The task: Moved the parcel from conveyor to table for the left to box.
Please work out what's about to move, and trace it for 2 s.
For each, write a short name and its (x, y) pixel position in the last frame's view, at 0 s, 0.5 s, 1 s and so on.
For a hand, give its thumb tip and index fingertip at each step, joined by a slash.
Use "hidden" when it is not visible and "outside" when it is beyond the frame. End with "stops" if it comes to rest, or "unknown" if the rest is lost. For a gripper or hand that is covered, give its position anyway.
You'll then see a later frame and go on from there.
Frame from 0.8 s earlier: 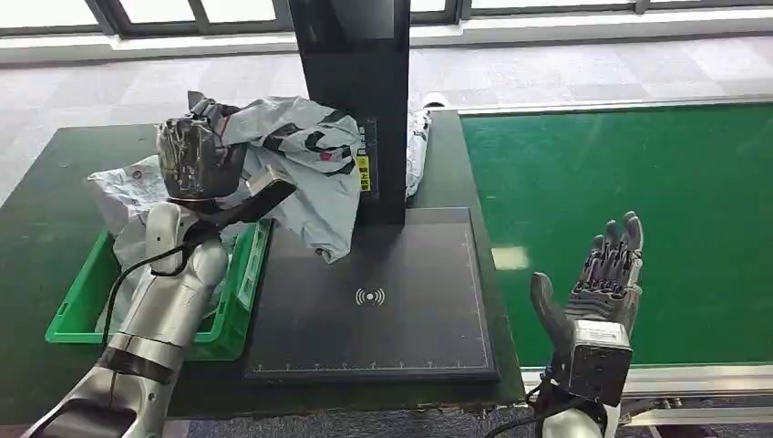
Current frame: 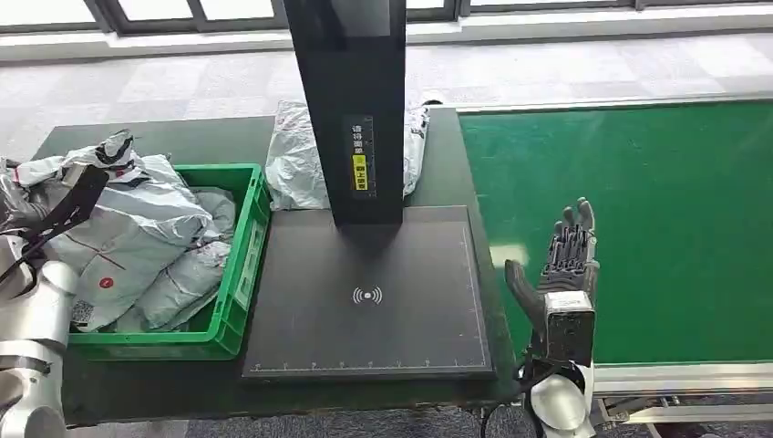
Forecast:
gray plastic parcel with black print: (103, 220) (103, 224) (103, 224) (133, 215) (163, 212)
left robot hand: (60, 182)/(17, 169) (46, 203)/(12, 186) (46, 206)/(14, 189) (78, 172)/(33, 142) (128, 121)/(21, 73)
right robot hand: (511, 263)/(585, 200) (499, 263)/(566, 197) (498, 263)/(565, 197) (509, 257)/(584, 199) (507, 255)/(580, 195)

